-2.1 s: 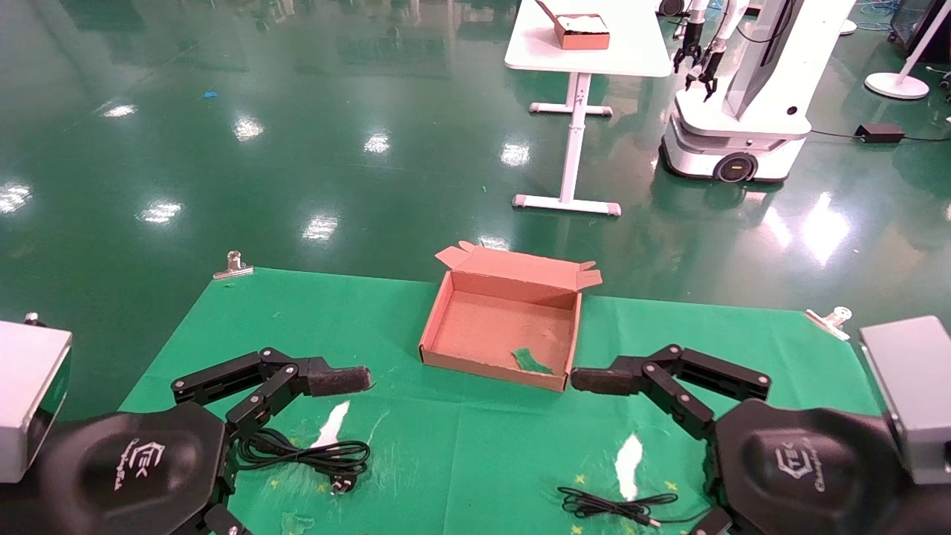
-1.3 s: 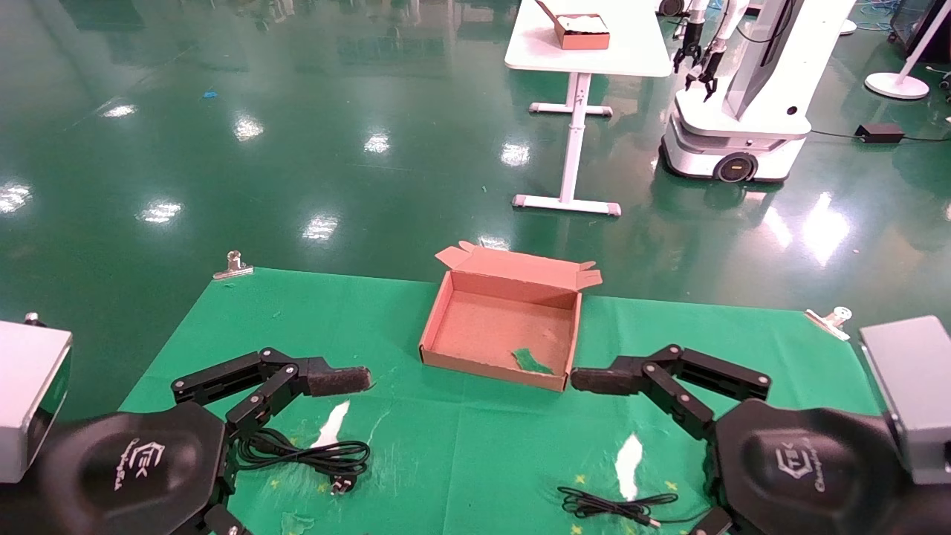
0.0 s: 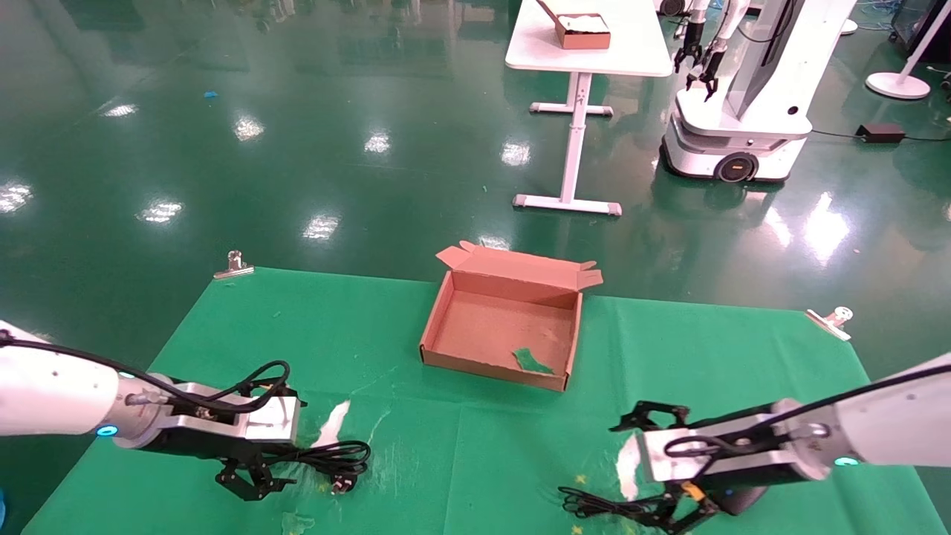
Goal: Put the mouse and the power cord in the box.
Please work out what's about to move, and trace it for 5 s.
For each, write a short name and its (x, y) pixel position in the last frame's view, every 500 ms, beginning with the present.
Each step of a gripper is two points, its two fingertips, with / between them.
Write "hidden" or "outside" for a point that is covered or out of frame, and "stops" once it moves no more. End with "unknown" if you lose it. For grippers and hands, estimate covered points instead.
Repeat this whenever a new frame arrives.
black coiled power cord: (306, 456) (306, 456) (306, 456) (308, 454) (312, 445) (339, 358) (380, 220) (398, 139) (400, 182) (404, 192) (477, 216)
black wired mouse: (734, 492) (734, 492) (734, 492) (734, 492) (734, 492) (680, 421) (589, 302) (526, 324) (527, 353) (509, 350) (511, 349)
robot's left gripper: (298, 474)/(310, 414) (292, 475)/(304, 417) (294, 471)/(304, 415) (299, 464)/(307, 424) (304, 454)/(307, 436) (301, 423)/(301, 415) (358, 261)/(354, 254) (401, 160)/(396, 154) (401, 196)/(397, 189) (393, 196)/(389, 189) (467, 216)/(464, 208)
robot's right gripper: (632, 499)/(621, 434) (620, 510)/(607, 447) (619, 510)/(606, 450) (613, 502)/(604, 459) (608, 489)/(604, 471) (613, 438)/(613, 432) (604, 253)/(604, 248) (518, 258)/(519, 254) (516, 305)/(517, 301) (506, 302)/(506, 297) (580, 237)/(583, 223)

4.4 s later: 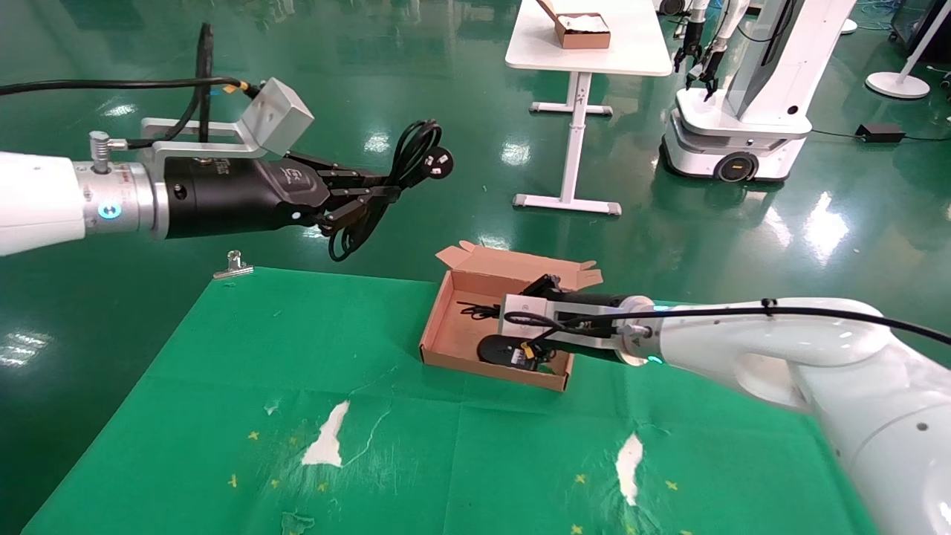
black coiled power cord: (389, 187) (462, 211) (535, 235) (541, 236) (515, 309) (510, 324) stops
robot's left gripper: (392, 197)/(387, 191) (446, 209)/(443, 202) (523, 237)/(522, 228) (531, 242)/(530, 231) (527, 278)/(523, 252) (513, 330)/(496, 279) (476, 375)/(452, 304) (411, 451)/(395, 351) outside/(352, 406) outside/(354, 402) (357, 533)/(356, 400)
robot's right gripper: (504, 305)/(504, 301) (557, 257)/(559, 246) (685, 184)/(690, 143) (708, 194)/(717, 127) (684, 208)/(699, 135) (640, 244)/(663, 169) (608, 299)/(634, 219) (586, 401)/(605, 303) (580, 530)/(585, 395) (580, 520)/(587, 388) (580, 512)/(588, 383)

